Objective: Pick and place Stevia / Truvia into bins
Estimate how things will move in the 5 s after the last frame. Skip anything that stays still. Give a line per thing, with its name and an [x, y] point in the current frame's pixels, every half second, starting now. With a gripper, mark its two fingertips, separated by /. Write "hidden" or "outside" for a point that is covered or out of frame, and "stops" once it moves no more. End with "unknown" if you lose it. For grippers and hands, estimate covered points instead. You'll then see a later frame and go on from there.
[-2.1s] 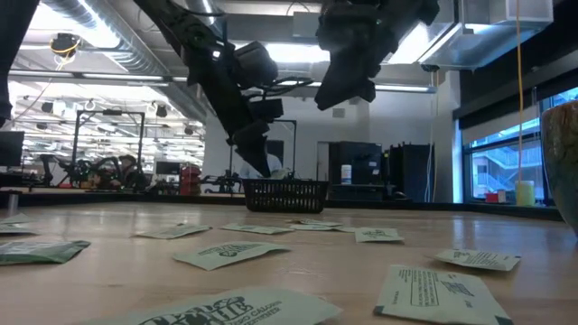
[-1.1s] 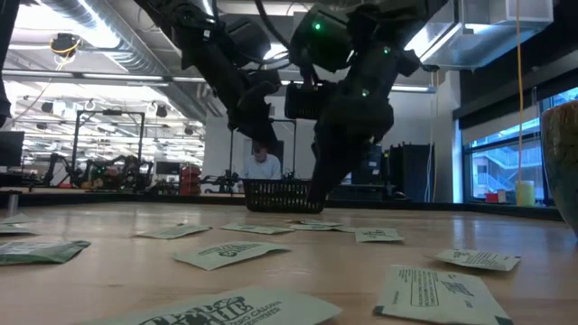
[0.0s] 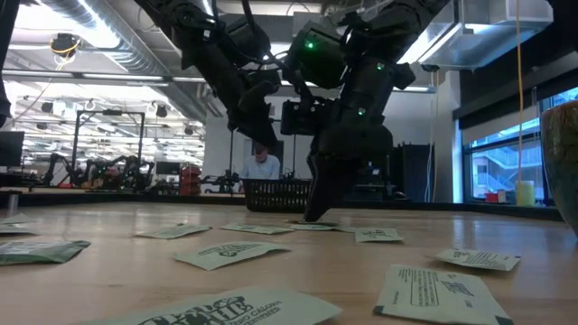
light green sweetener packet: [315, 222] [316, 222] [306, 138] [293, 125] [293, 171] [297, 177] hidden hidden hidden hidden hidden
light green sweetener packet: [15, 219] [15, 219] [15, 219] [15, 219] [15, 219] [15, 219] [15, 219] [16, 220] [17, 220] [70, 196] [173, 147]
robot's left gripper: [275, 148]/[276, 147] [274, 149]/[275, 148] [257, 131]/[257, 130] [194, 125]/[194, 124] [162, 135]/[162, 134] [107, 149]/[99, 146] [47, 192]/[24, 189] [14, 220]/outside [16, 221]/[15, 221] [56, 193]/[56, 193] [202, 126]/[202, 126]
robot's right gripper: [316, 229]/[315, 228] [317, 222]/[317, 222] [307, 134]/[307, 134] [294, 123]/[294, 123] [295, 173]/[296, 173] [296, 174]/[297, 174] [295, 174]/[298, 174] [295, 174]/[298, 174] [295, 174]/[298, 174] [290, 142]/[292, 144] [295, 127]/[295, 131]

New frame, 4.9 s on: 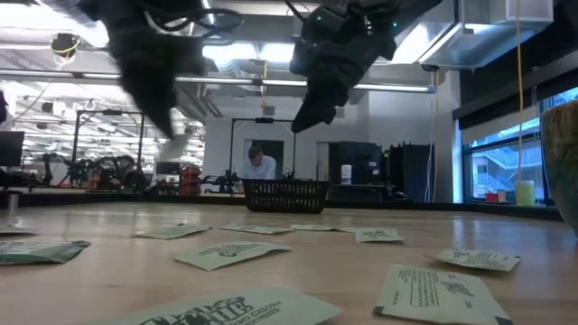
light green sweetener packet: [378, 235] [378, 235] [378, 235] [378, 235] [377, 234] [376, 232] [372, 215] [356, 167] [323, 144] [299, 144] [291, 165]
robot's left gripper: [174, 138]/[174, 138] [253, 135]/[253, 135] [268, 174]/[268, 174] [268, 179]/[269, 179] [269, 179]/[270, 179] [269, 178]/[270, 179] [269, 178]/[270, 178] [270, 170]/[271, 170] [263, 132]/[264, 131] [221, 123]/[220, 121] [188, 123]/[186, 120]
robot's right gripper: [294, 127]/[294, 131] [303, 132]/[302, 136] [335, 139]/[333, 143] [353, 156]/[349, 160] [372, 208]/[367, 208] [389, 256]/[383, 254] [386, 256]/[385, 256] [373, 175]/[373, 175] [333, 148]/[333, 148] [301, 143]/[301, 143] [296, 176]/[296, 176]

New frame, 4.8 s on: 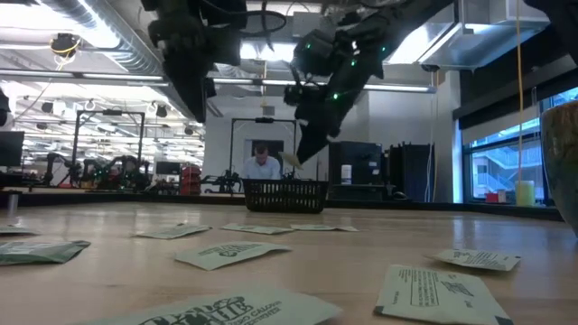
light green sweetener packet: [291, 160] [292, 172] hidden hidden hidden hidden hidden hidden hidden hidden hidden
light green sweetener packet: [11, 230] [11, 230] [11, 230] [11, 230] [11, 230] [11, 230] [10, 230] [8, 230] [14, 230] [19, 230] [22, 227]
robot's left gripper: [201, 121]/[199, 118] [153, 142]/[149, 139] [111, 159]/[96, 153] [70, 183]/[49, 177] [18, 215]/outside [6, 226]/outside [38, 209]/[5, 206] [26, 231]/outside [17, 208]/outside [10, 214]/outside outside
robot's right gripper: [296, 164]/[296, 164] [297, 176]/[297, 176] [295, 176]/[297, 175] [284, 158]/[286, 158] [277, 148]/[280, 149] [271, 144]/[274, 146] stops

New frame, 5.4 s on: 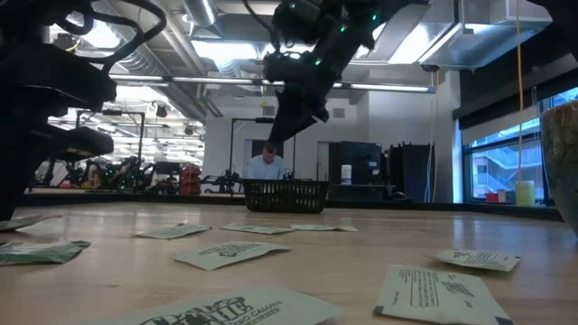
light green sweetener packet: [20, 222] [90, 182] [222, 129] [257, 139] hidden hidden hidden hidden hidden hidden hidden
light green sweetener packet: [323, 227] [323, 227] [323, 227] [323, 227] [323, 227] [323, 227] [324, 225] [324, 220] [333, 182] [332, 147] [314, 138]
robot's left gripper: outside [77, 182]/[77, 182] [232, 117]/[232, 117] [265, 160]/[265, 160] [270, 182]/[270, 182] [266, 149]/[266, 148] [268, 143]/[269, 142] [270, 141]/[271, 140] [256, 147]/[256, 146] [241, 137]/[241, 137] [252, 102]/[252, 101]
robot's right gripper: [271, 140]/[275, 142] [303, 128]/[304, 131] [323, 157]/[324, 160] [318, 155]/[321, 159] [321, 157]/[323, 161] [328, 176]/[329, 178] [344, 227]/[343, 225] [356, 245]/[356, 244] [356, 221]/[356, 221] [345, 141]/[345, 141] [315, 134]/[315, 134]

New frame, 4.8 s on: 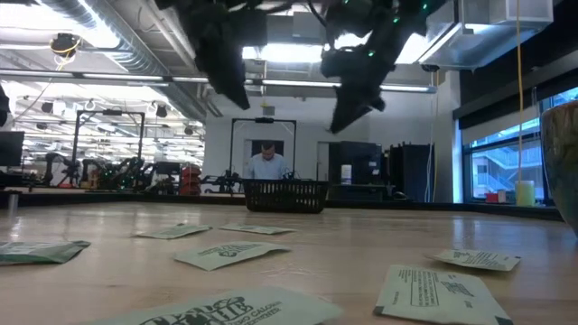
light green sweetener packet: [322, 128] [303, 153] [297, 172] hidden hidden hidden hidden hidden hidden hidden hidden
light green sweetener packet: [257, 229] [257, 229] [257, 229] [257, 229] [257, 229] [257, 229] [256, 228] [256, 227] [271, 151] [279, 136] [276, 162]
light green sweetener packet: [172, 232] [172, 232] [172, 232] [172, 232] [172, 232] [172, 232] [172, 232] [172, 232] [140, 231] stops
robot's left gripper: [246, 107]/[246, 107] [266, 87]/[266, 86] [275, 99]/[275, 97] [277, 127]/[277, 124] [275, 135]/[272, 132] [259, 205]/[253, 207] [234, 239]/[230, 241] [230, 236]/[230, 236] [274, 131]/[274, 131] [268, 144]/[268, 144] [267, 170]/[267, 170]
robot's right gripper: [332, 133]/[332, 133] [311, 157]/[311, 157] [309, 181]/[309, 181] [307, 180]/[309, 180] [318, 118]/[322, 121] [345, 103]/[349, 108] stops

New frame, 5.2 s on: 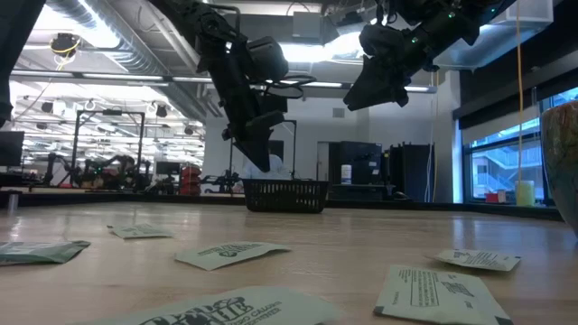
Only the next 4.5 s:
light green sweetener packet: [140, 231] [140, 231] [140, 231] [140, 231] [140, 231] [140, 231] [146, 232] [169, 216] [247, 156] [278, 150]
robot's left gripper: [265, 170]/[267, 171] [256, 129]/[255, 128] [214, 117]/[202, 114] [180, 157]/[164, 155] [170, 184]/[153, 183] [165, 199]/[149, 199] [142, 236]/[133, 237] [130, 237]/[129, 237] [251, 130]/[251, 130] [264, 147]/[264, 147]

